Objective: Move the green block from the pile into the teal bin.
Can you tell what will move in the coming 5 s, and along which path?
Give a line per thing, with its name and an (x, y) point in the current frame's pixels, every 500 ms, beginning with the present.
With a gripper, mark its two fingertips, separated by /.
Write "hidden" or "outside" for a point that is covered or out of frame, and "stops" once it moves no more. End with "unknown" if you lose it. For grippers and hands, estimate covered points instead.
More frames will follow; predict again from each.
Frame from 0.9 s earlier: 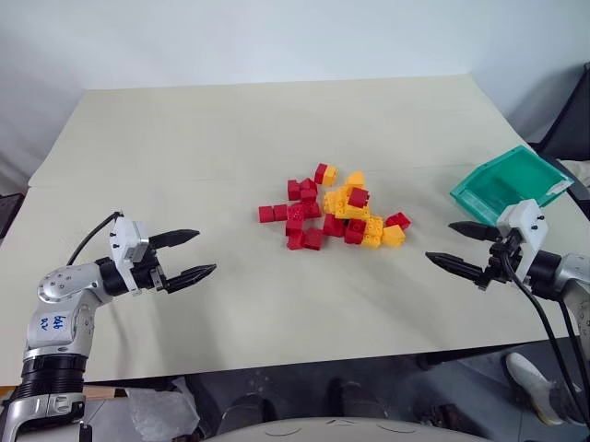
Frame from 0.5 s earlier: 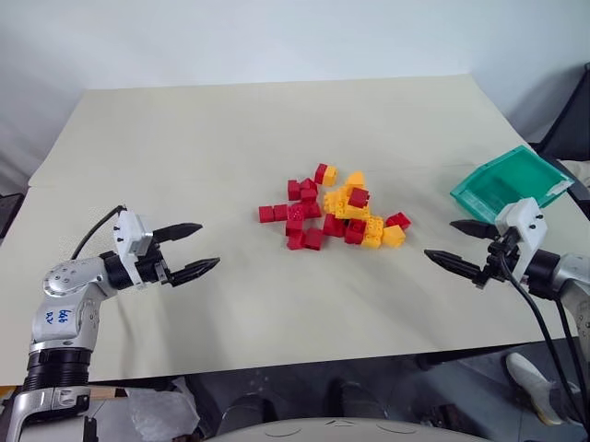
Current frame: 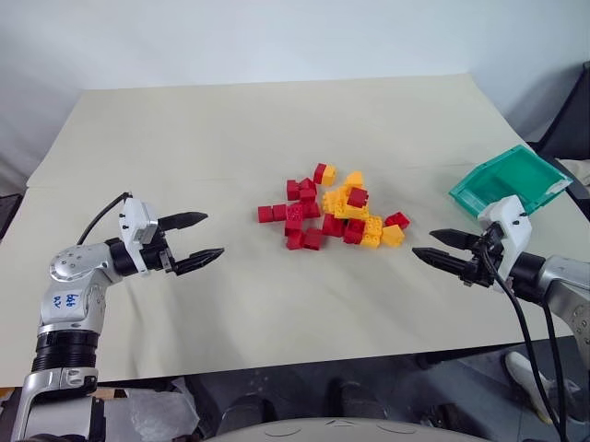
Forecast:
green block: hidden hidden hidden (342, 211) (347, 212) (350, 212) (349, 212) (345, 211) (340, 210) (330, 211) (331, 212)
red block: (359, 197) (356, 197) hidden (349, 183) (354, 183) (357, 184) (356, 184) (352, 184) (346, 183) (337, 182) hidden
red block: (397, 222) (394, 220) (386, 216) hidden (404, 224) (406, 225) (404, 225) (401, 223) (396, 222) (387, 220) (387, 219)
red block: (334, 226) (330, 225) (322, 225) (323, 225) (326, 225) (330, 225) (329, 225) (326, 224) (319, 223) (305, 222) (302, 221)
yellow block: (393, 236) hidden hidden (394, 237) (413, 244) (419, 246) (418, 245) (415, 244) (409, 242) (400, 239) (400, 239)
long yellow block: (372, 232) (370, 231) hidden (368, 230) (379, 231) (385, 231) (383, 231) (380, 231) (378, 230) (372, 230) (371, 230)
yellow block: (354, 210) (351, 210) hidden (374, 211) (390, 209) (396, 209) (394, 208) (391, 208) hidden hidden hidden
yellow block: (347, 195) (344, 195) hidden (362, 190) (368, 191) (371, 191) (370, 191) (365, 191) (363, 192) hidden hidden
yellow block: (355, 180) (352, 180) hidden (329, 166) (334, 168) (338, 169) (337, 169) (333, 169) (327, 168) (316, 168) (316, 168)
left gripper: (208, 215)/(225, 250) (222, 213)/(235, 248) (230, 209)/(241, 247) (231, 213)/(242, 250) (231, 214)/(243, 252) (230, 214)/(242, 251) (230, 211)/(242, 248) (230, 216)/(242, 254) (230, 220)/(242, 259) stops
right gripper: (429, 233)/(411, 250) (348, 220)/(347, 223) (317, 198)/(317, 203) (363, 197)/(360, 206) (379, 207)/(368, 224) (461, 220)/(438, 249) (440, 196)/(419, 233) (373, 185)/(356, 218) (346, 192)/(333, 221) (340, 195)/(330, 226) (336, 200)/(325, 222)

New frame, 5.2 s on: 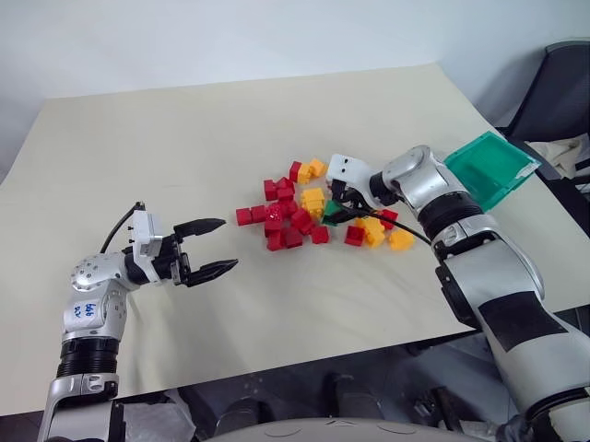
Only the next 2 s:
green block: (333, 213) (395, 169) (499, 148) (501, 180) hidden
red block: hidden (343, 181) (351, 182) stops
red block: (355, 236) (359, 236) (365, 238) stops
red block: (387, 219) (392, 220) (400, 221) stops
red block: (302, 221) (307, 221) (313, 220) (315, 221) (318, 221)
yellow block: (401, 239) (406, 240) (413, 242) stops
long yellow block: (372, 230) (376, 230) (383, 231) stops
yellow block: hidden (382, 204) (389, 206) (391, 206) (394, 207)
yellow block: (317, 168) (323, 167) (330, 167) hidden (335, 168)
left gripper: (227, 222)/(239, 261) (271, 196)/(283, 239) (343, 172)/(356, 216) (350, 168)/(364, 209) (254, 187)/(267, 223)
right gripper: (335, 202)/(324, 219) (398, 159)/(386, 175) (499, 137)/(486, 151) (490, 161)/(467, 180) (449, 187)/(429, 219)

